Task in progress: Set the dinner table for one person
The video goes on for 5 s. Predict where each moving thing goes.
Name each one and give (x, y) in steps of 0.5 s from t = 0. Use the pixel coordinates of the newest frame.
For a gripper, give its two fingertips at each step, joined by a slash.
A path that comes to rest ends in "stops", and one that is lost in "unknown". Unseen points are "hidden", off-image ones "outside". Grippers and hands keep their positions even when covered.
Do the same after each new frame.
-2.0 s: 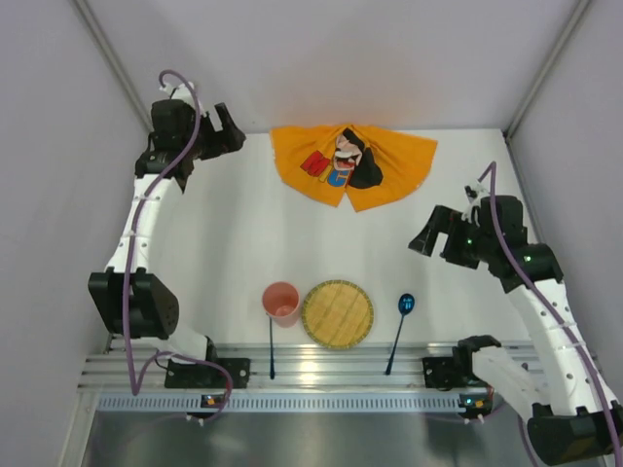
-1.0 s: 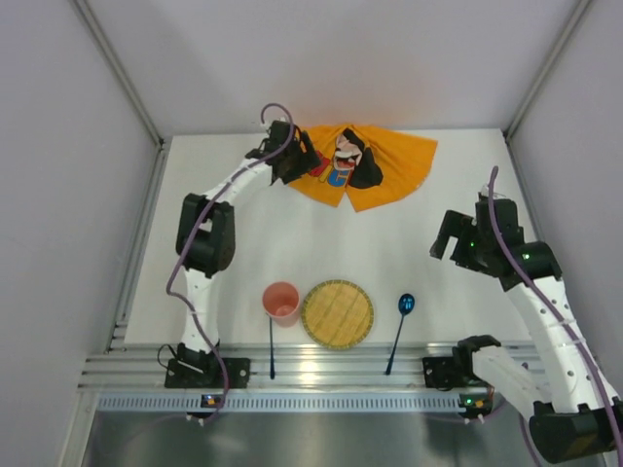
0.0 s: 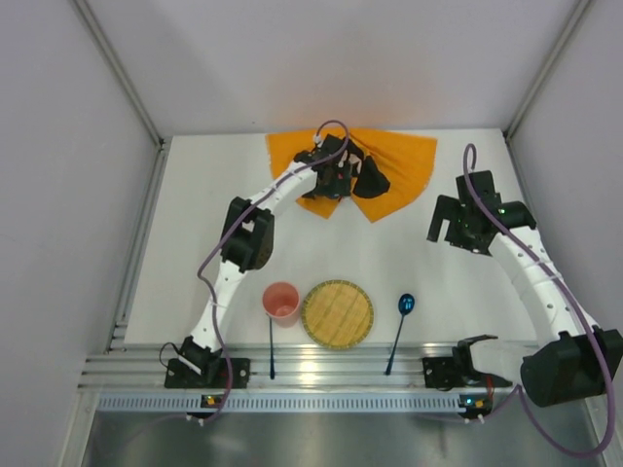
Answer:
orange Mickey Mouse placemat: (351, 171) (351, 173) (349, 177) (347, 181) (346, 181) (344, 182) (343, 188) (345, 204) (347, 210) stops
robot's left gripper: (315, 197)/(343, 196) (326, 202)/(339, 204) (305, 219)/(305, 219) (302, 235)/(302, 235) (295, 234)/(295, 234) (279, 234)/(279, 234) (265, 236)/(265, 236) (255, 248)/(263, 248) (232, 246)/(265, 239) (232, 251)/(265, 244) (227, 272)/(257, 262)
robot's right gripper: (434, 239)/(470, 249) (434, 240)/(471, 248) (392, 233)/(420, 242) (391, 222)/(417, 236) (413, 209)/(429, 219) (423, 210)/(423, 210) (432, 235)/(432, 235) (437, 260)/(439, 261) (419, 230)/(440, 241) (321, 255)/(341, 251) (296, 284)/(316, 275)

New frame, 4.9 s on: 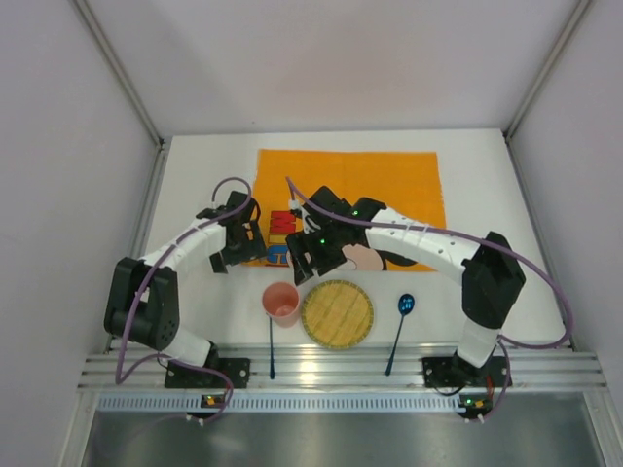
pink plastic cup: (281, 304) (281, 304) (284, 305) (352, 186) (394, 171) (407, 168) (422, 164) (423, 163) (423, 164) (418, 164) (415, 165)
robot's left gripper: (228, 271)/(259, 261) (223, 273)/(254, 262) (220, 271)/(251, 260) (226, 270)/(256, 261) (222, 266)/(251, 259) (217, 274)/(247, 266) (219, 255)/(249, 247) (221, 250)/(251, 243) (224, 254)/(252, 248) (222, 269)/(251, 261) (219, 270)/(249, 261)
robot's right gripper: (298, 284)/(317, 275) (286, 293)/(306, 282) (297, 294)/(297, 293) (360, 178)/(361, 178) (414, 170)/(414, 170) (421, 169)/(421, 169) (423, 167)/(432, 171) (435, 128)/(457, 140) (461, 152)/(486, 166) (422, 210)/(448, 217) (380, 287)/(400, 289)

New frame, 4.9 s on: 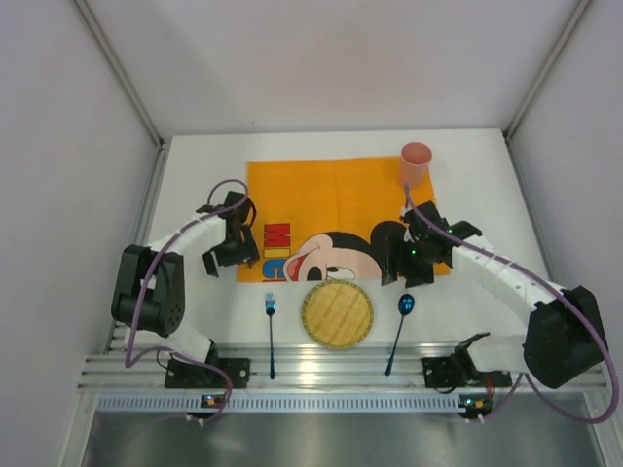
round woven bamboo plate: (337, 313) (337, 313) (325, 314) (322, 258) (327, 225) (333, 226) stops
blue metal fork: (271, 336) (271, 336) (271, 336) (271, 336) (271, 336) (271, 336) (271, 336) (271, 336) (271, 336) (271, 336) (276, 322)
robot's left gripper: (219, 275)/(249, 266) (217, 250)/(248, 240) (214, 251)/(245, 242) (214, 251)/(246, 242) (214, 229)/(247, 222) (211, 226)/(243, 219) (215, 223)/(247, 216) (244, 279)/(273, 273) (264, 307)/(282, 303) (265, 325)/(276, 322) (277, 315)/(277, 315)
robot's right gripper: (383, 283)/(403, 285) (360, 297)/(374, 298) (354, 305)/(354, 305) (345, 249)/(345, 249) (350, 214)/(351, 214) (356, 220)/(357, 220) (365, 223)/(389, 223) (390, 235)/(418, 236) (399, 259)/(428, 259) (403, 267)/(432, 267) (404, 269)/(433, 269)

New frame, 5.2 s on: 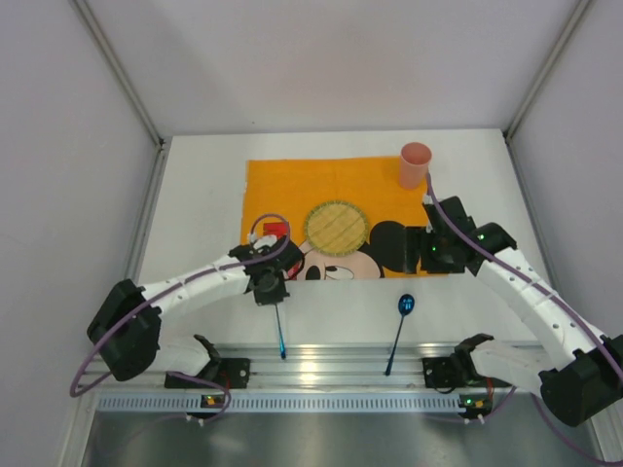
blue metal fork: (277, 317) (269, 254) (266, 221) stops
robot's left gripper: (277, 302)/(277, 302) (266, 218)/(266, 218) (267, 206)/(267, 206) (258, 209)/(273, 208) (245, 197)/(274, 194) (230, 221)/(260, 215) (221, 253)/(253, 245) (231, 256)/(262, 250) (246, 279)/(276, 277) (245, 277)/(276, 275) (242, 276)/(273, 274)
robot's right gripper: (405, 270)/(435, 269) (407, 270)/(436, 270) (404, 265)/(435, 267) (399, 260)/(431, 263) (398, 274)/(430, 279) (391, 316)/(421, 325) (380, 317)/(406, 325) (375, 313)/(398, 320) (377, 311)/(403, 316) (379, 327)/(400, 334) (374, 346)/(391, 351)

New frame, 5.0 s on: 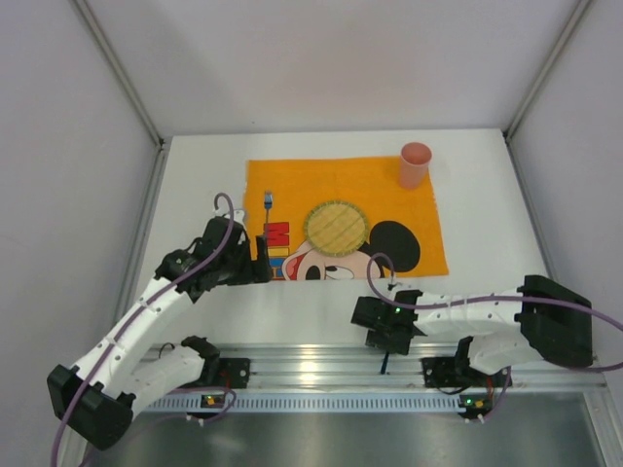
blue metal spoon: (393, 334) (391, 333) (384, 309) (396, 244) (395, 224) (396, 220) stops
robot's left gripper: (242, 276)/(273, 274) (244, 276)/(274, 275) (244, 276)/(275, 275) (239, 273)/(270, 271) (234, 271)/(266, 267) (230, 271)/(262, 265) (229, 271)/(261, 265) (230, 271)/(262, 266) (230, 243)/(265, 235) (224, 215)/(259, 210) (223, 250)/(258, 245)
robot's right gripper: (374, 346)/(391, 351) (386, 350)/(386, 350) (380, 327)/(380, 327) (397, 261)/(397, 261) (397, 234)/(397, 234) (396, 230)/(396, 230) (392, 232)/(400, 231) (397, 215)/(411, 216) (421, 249)/(451, 252) (438, 274)/(459, 282) (413, 276)/(444, 279)

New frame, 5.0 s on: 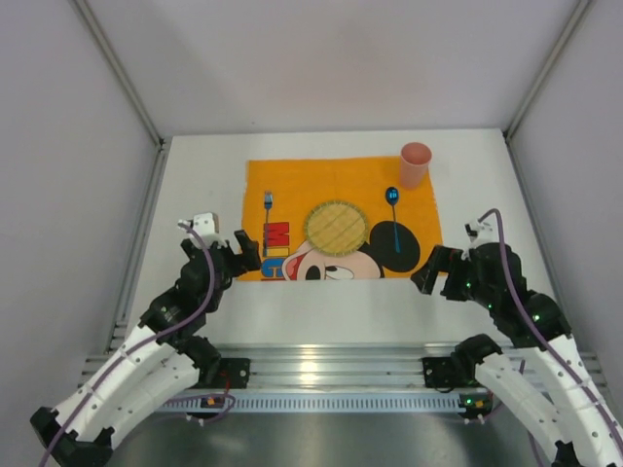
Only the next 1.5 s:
robot's left gripper: (222, 247)/(256, 242) (258, 279)/(293, 285) (253, 267)/(291, 272) (246, 263)/(285, 267)
robot's right gripper: (413, 275)/(444, 279) (413, 275)/(444, 285) (400, 271)/(434, 274) (404, 258)/(439, 260)

